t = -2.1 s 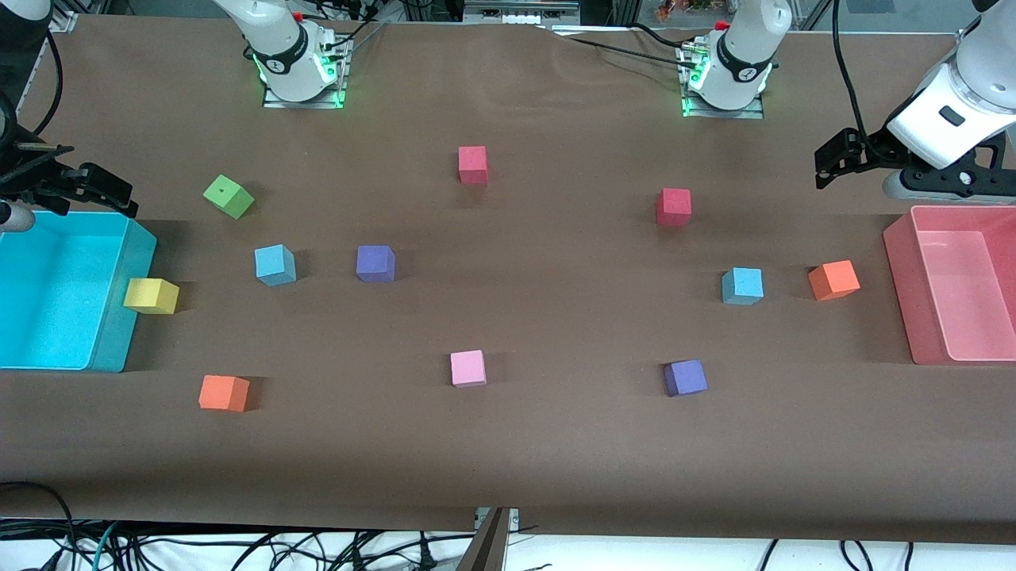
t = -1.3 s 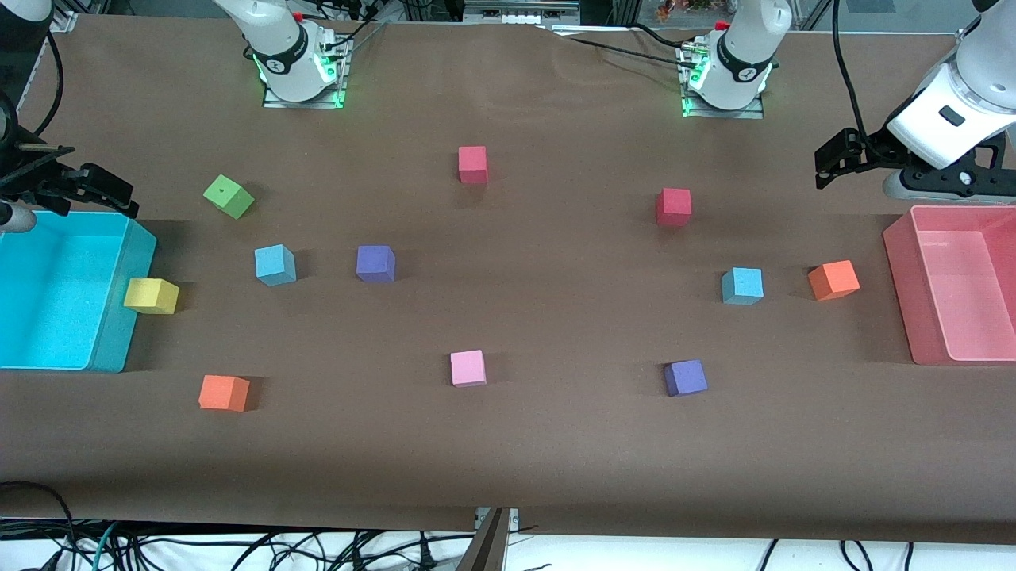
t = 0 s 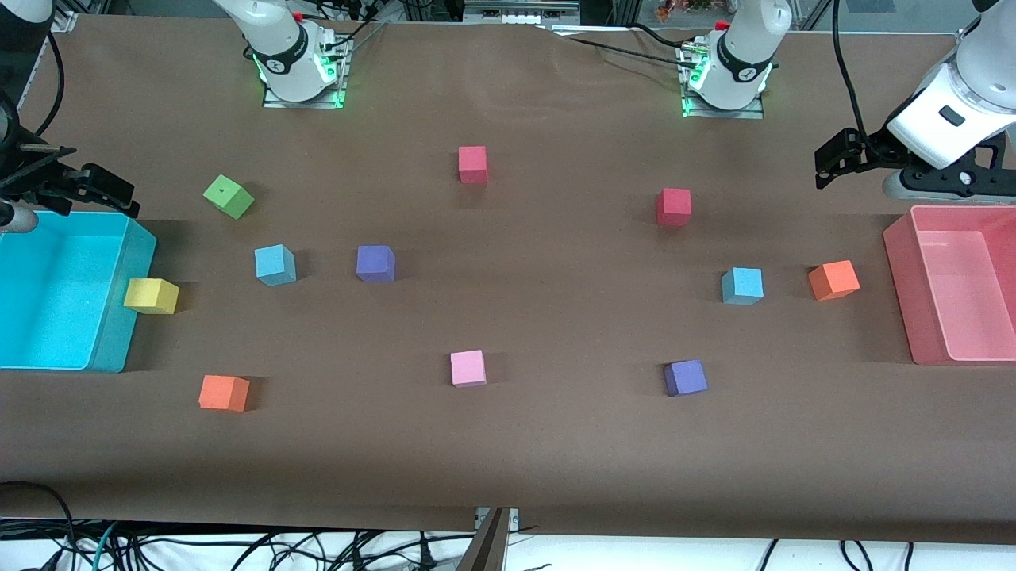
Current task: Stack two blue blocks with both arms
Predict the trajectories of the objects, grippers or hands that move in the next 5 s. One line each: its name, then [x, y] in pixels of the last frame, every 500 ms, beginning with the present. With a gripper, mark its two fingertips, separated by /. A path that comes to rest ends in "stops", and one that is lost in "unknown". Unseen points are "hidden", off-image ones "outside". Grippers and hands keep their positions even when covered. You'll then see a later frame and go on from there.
light blue block: [275, 265] [275, 265] [275, 265] [275, 265] [275, 265] [275, 265] [275, 265] [275, 265] [275, 265] [277, 266] [312, 262]
robot's right gripper: [72, 210]/[134, 212] [73, 210]/[134, 212] [74, 208]/[135, 211] [74, 208]/[135, 211] [82, 212]/[143, 214] [158, 244]/[212, 241] [209, 271]/[256, 268] [243, 271]/[285, 268] [254, 270]/[294, 267] [262, 271]/[293, 269] [257, 276]/[282, 274]

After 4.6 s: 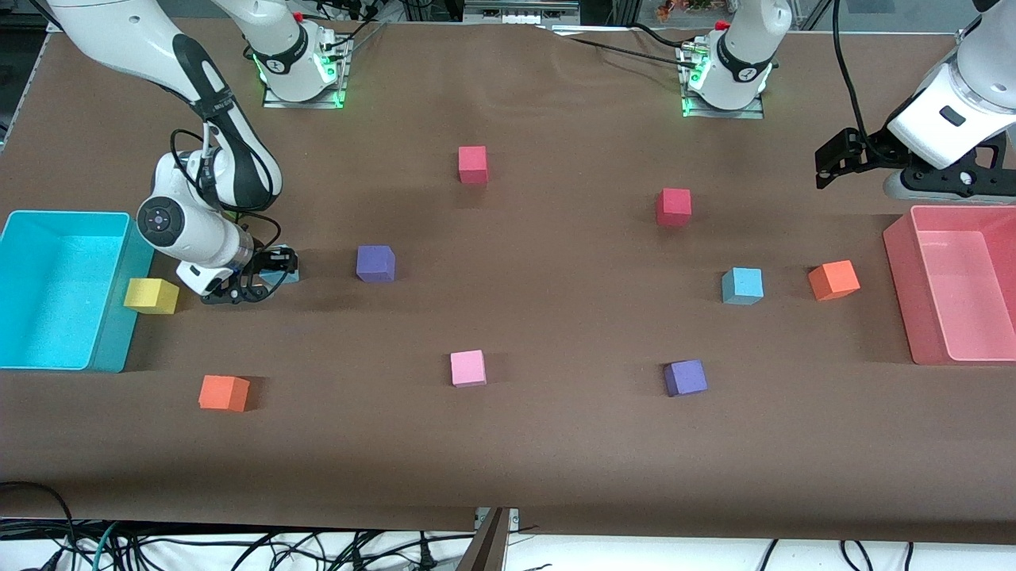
light blue block: [278, 266] [320, 261] [363, 255] [405, 249] hidden hidden hidden hidden hidden hidden hidden
robot's left gripper: [820, 183]/[886, 187] [820, 183]/[886, 187] [820, 183]/[885, 188] [817, 183]/[882, 188] [810, 182]/[875, 188] [804, 182]/[868, 188] [801, 184]/[866, 190] [793, 198]/[856, 205] [776, 220]/[834, 226] [759, 247]/[810, 251] [750, 262]/[796, 263]
robot's right gripper: [265, 272]/[291, 270] [252, 276]/[277, 274] [280, 270]/[307, 270] [387, 257]/[414, 259] [491, 241]/[516, 244] [524, 246]/[548, 247] [535, 239]/[558, 239] [537, 241]/[567, 241] [533, 247]/[573, 247] [499, 264]/[544, 263] [437, 267]/[485, 260]

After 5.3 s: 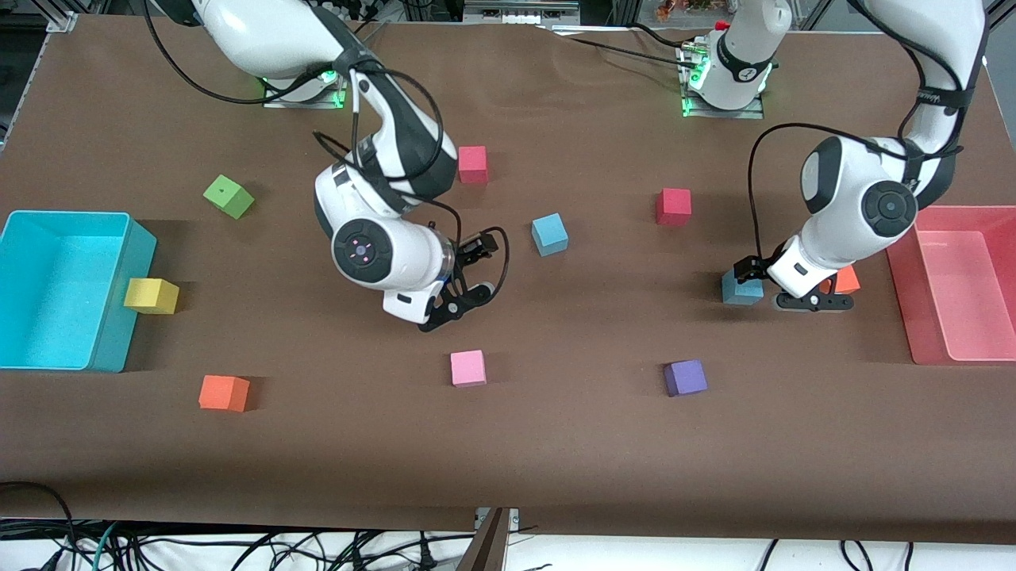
light blue block: [741, 285] [741, 285] [739, 275] [735, 263] [709, 242] [656, 225] [615, 222] [575, 223] [552, 224] stops
robot's left gripper: [740, 279]/[784, 280] [726, 290]/[767, 291] [726, 291]/[754, 293] [726, 265]/[753, 268] [706, 244]/[732, 244] [644, 224]/[670, 221] [600, 221]/[625, 216] [562, 229]/[584, 221] [539, 227]/[560, 219] stops
robot's right gripper: [443, 277]/[485, 254] [490, 282]/[517, 247] [511, 270]/[526, 229] [526, 257]/[529, 215] [520, 245]/[513, 204] stops

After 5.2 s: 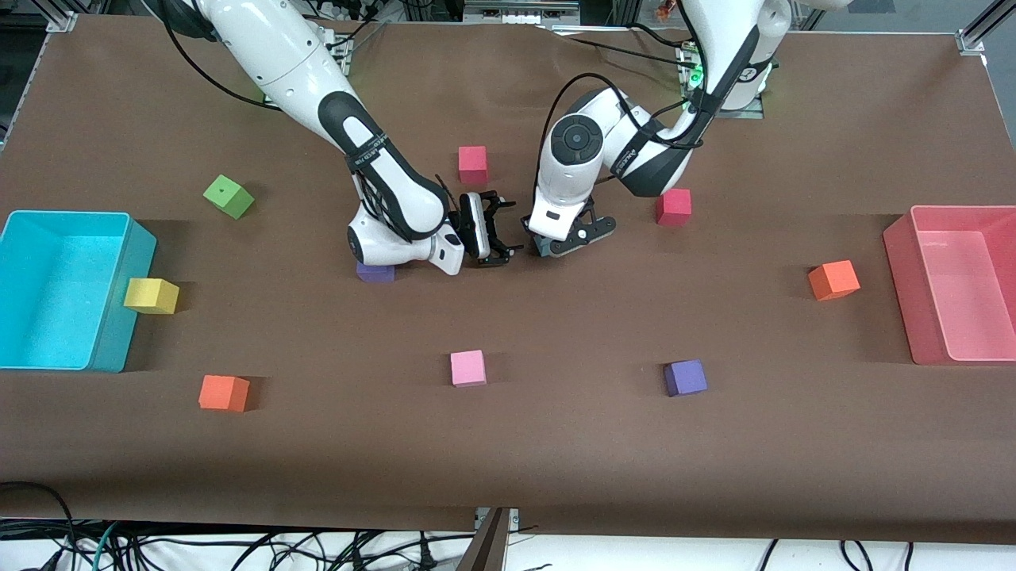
robot's left gripper: [541, 231]/[561, 222] [536, 232]/[566, 219] [546, 240]/[586, 222] [662, 221]/[715, 216] [775, 185]/[835, 191] [784, 184]/[844, 189] [798, 184]/[859, 187] [803, 184]/[864, 187] [812, 185]/[873, 187] [810, 203]/[871, 205] [809, 205]/[870, 207]
robot's right gripper: [520, 245]/[513, 206] [520, 245]/[513, 206] [520, 245]/[513, 206] [520, 246]/[513, 206] [516, 253]/[510, 213] [500, 256]/[491, 216] [427, 252]/[408, 208] [363, 253]/[344, 206] [303, 247]/[314, 201] [189, 224]/[241, 210] [72, 198]/[135, 199]

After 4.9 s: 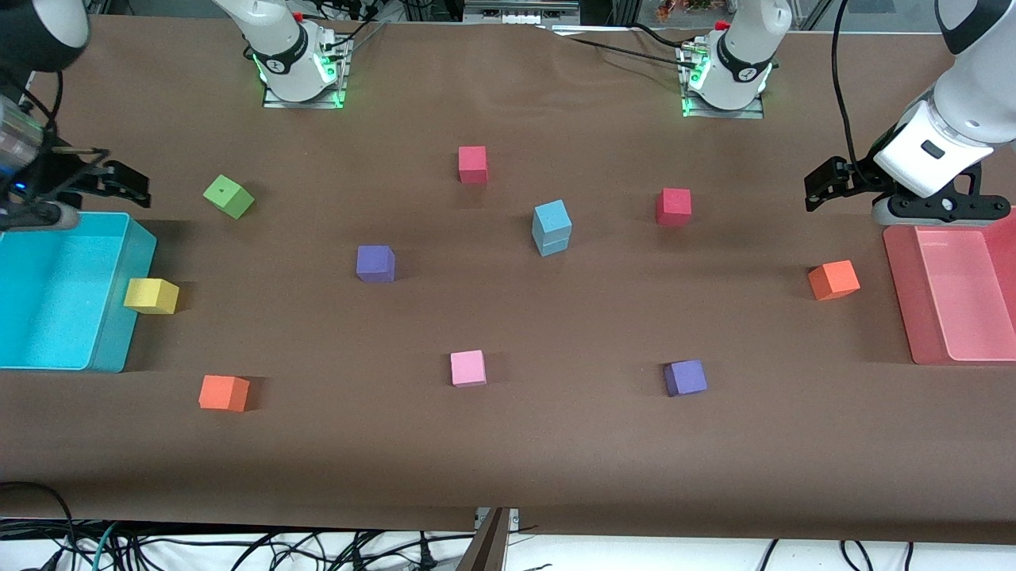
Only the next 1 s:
robot's right gripper: [87, 205]/[149, 203] [51, 163]/[115, 168] [48, 175]/[112, 179]

